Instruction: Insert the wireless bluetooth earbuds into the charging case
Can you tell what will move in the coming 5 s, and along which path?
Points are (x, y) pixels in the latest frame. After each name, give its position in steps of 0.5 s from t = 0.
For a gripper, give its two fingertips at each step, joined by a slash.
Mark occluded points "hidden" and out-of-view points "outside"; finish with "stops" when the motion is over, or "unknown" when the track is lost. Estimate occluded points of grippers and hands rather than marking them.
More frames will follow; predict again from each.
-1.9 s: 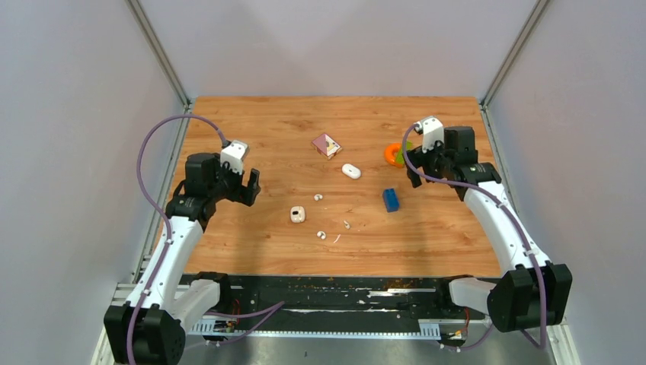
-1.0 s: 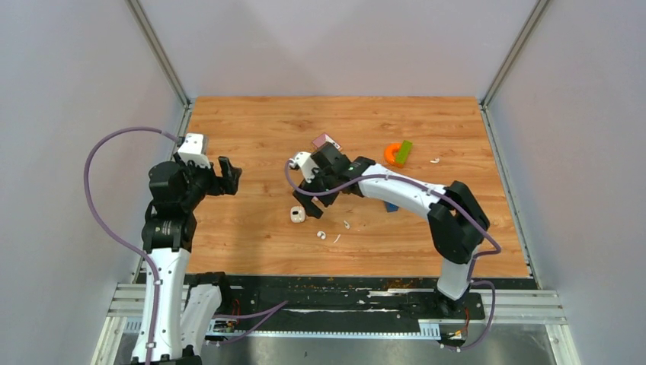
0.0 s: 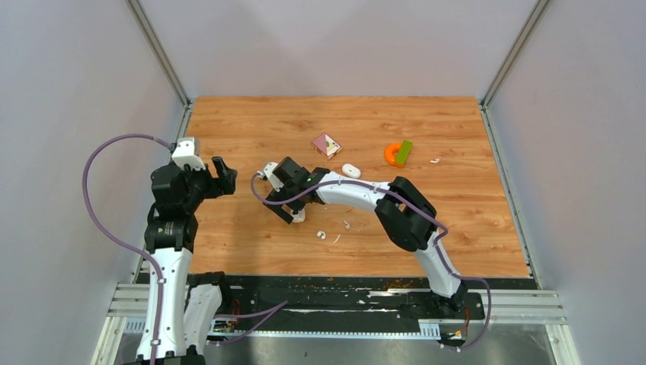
robot's left gripper: (209, 173)/(234, 170) (212, 174)/(236, 171) (213, 174)/(237, 170) (214, 175)/(238, 171) (215, 173)/(239, 170) (215, 173)/(239, 169) (215, 173)/(239, 170) (216, 174)/(239, 170) (233, 175)/(253, 172) (282, 170)/(293, 175) (298, 167)/(303, 170)
robot's right gripper: (284, 217)/(300, 195) (295, 222)/(309, 199) (302, 217)/(314, 198) (298, 213)/(307, 196) (296, 215)/(304, 199) (297, 218)/(305, 202) (299, 220)/(305, 205) (300, 217)/(303, 206) (304, 204)/(306, 191) (313, 175)/(316, 159) (314, 172)/(316, 156)

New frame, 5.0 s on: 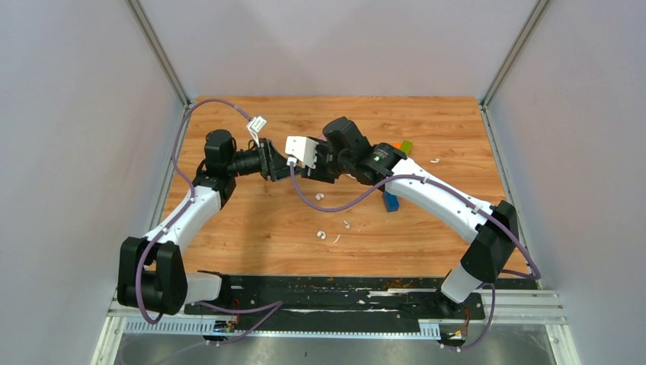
robot's left gripper: (299, 167)/(303, 169) (306, 164)/(309, 165) (309, 163)/(311, 164) (311, 161)/(312, 161) (321, 172)/(322, 176) (331, 182)/(332, 188) (332, 181)/(333, 187) (331, 176)/(334, 190) (332, 178)/(334, 189) stops
robot's right gripper: (314, 172)/(316, 156) (313, 173)/(315, 157) (312, 172)/(315, 156) (315, 181)/(322, 149) (343, 178)/(346, 155) (341, 188)/(340, 173) (337, 190)/(336, 178) (338, 183)/(338, 177) (337, 180)/(337, 174) stops

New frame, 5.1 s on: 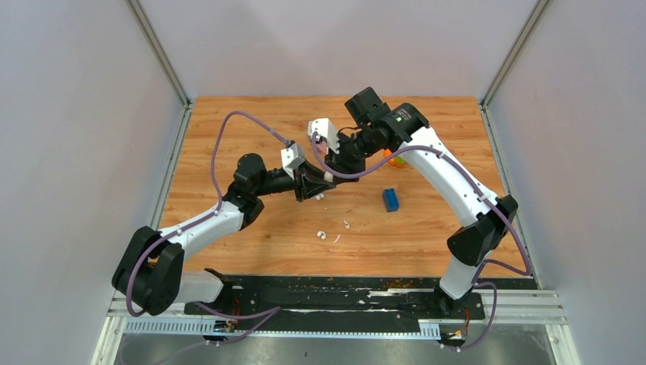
cream earbud charging case: (329, 177) (334, 175) (331, 170) (313, 145) (296, 143) (292, 147) (293, 150) (294, 157) stops
robot's left gripper: (335, 179)/(336, 185) (335, 178)/(336, 183) (335, 177)/(337, 182) (311, 148)/(313, 152) (296, 150)/(299, 154) (292, 154)/(295, 158) (292, 158)/(296, 162) (292, 166)/(295, 170) stops
robot's right gripper: (335, 182)/(335, 172) (333, 170)/(335, 160) (332, 165)/(334, 153) (372, 159)/(375, 151) (350, 202)/(352, 197) (364, 189)/(367, 187) (425, 152)/(434, 151) (433, 149)/(443, 150) (432, 154)/(441, 155) stops

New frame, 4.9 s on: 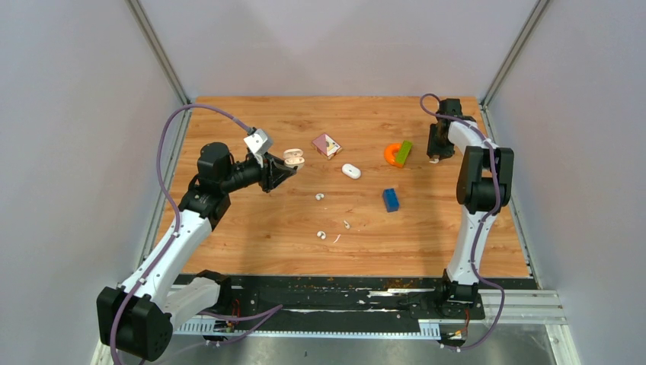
cream earbud charging case: (294, 157) (294, 157) (294, 157) (294, 157) (303, 164) (314, 170) (314, 163) (312, 156) stops
white wireless earbud: (435, 160) (434, 160) (433, 161) (429, 166) (416, 161) (359, 147) hidden hidden hidden hidden hidden
robot's left gripper: (292, 166)/(295, 170) (292, 165)/(295, 169) (292, 164)/(295, 168) (292, 166)/(295, 169) (302, 171)/(304, 175) (313, 178)/(315, 183) (315, 171)/(317, 176) (314, 164)/(316, 169) stops
robot's right gripper: (432, 157)/(440, 158) (433, 159)/(440, 160) (433, 160)/(439, 161) (430, 165)/(434, 166) (418, 157)/(422, 158) (356, 140)/(360, 135) (329, 145)/(330, 139) (322, 150)/(323, 144) (320, 151)/(322, 145) stops

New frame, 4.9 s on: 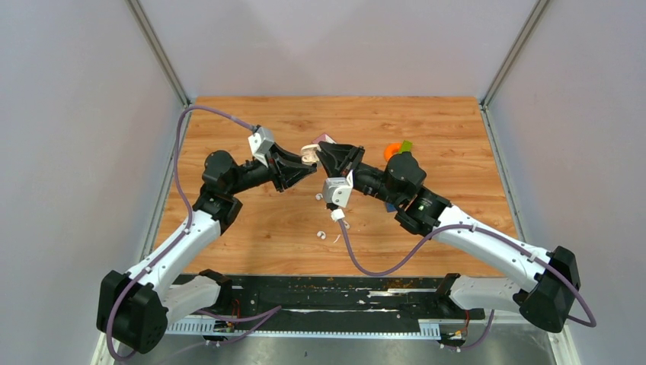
cream earbud charging case: (310, 154) (310, 154) (309, 153) (309, 153) (309, 152) (309, 152) (310, 152) (312, 160) (314, 174) (312, 181) hidden
white wireless earbud: hidden hidden hidden hidden hidden hidden (314, 155) (316, 163) (317, 177) hidden hidden
robot's left gripper: (314, 162)/(316, 167) (314, 162)/(316, 167) (313, 162)/(316, 166) (313, 162)/(315, 166) (313, 161)/(315, 165) (313, 160)/(315, 165) (312, 161)/(315, 166) (313, 162)/(315, 167) (313, 179)/(315, 185) (312, 184)/(314, 190) (312, 185)/(314, 190)
robot's right gripper: (316, 150)/(317, 145) (316, 150)/(318, 145) (316, 151)/(317, 146) (316, 151)/(317, 146) (316, 152)/(317, 145) (315, 154)/(316, 147) (315, 157)/(317, 143) (326, 161)/(330, 137) (336, 175)/(335, 161) (328, 181)/(325, 172) (325, 187)/(320, 177)

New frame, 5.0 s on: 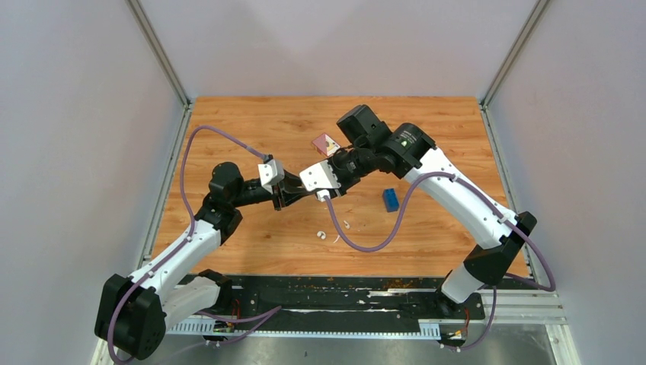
robot's right gripper: (324, 187)/(319, 177) (322, 188)/(317, 179) (321, 189)/(317, 182) (320, 184)/(316, 178) (316, 182)/(312, 175) (311, 185)/(307, 179) stops

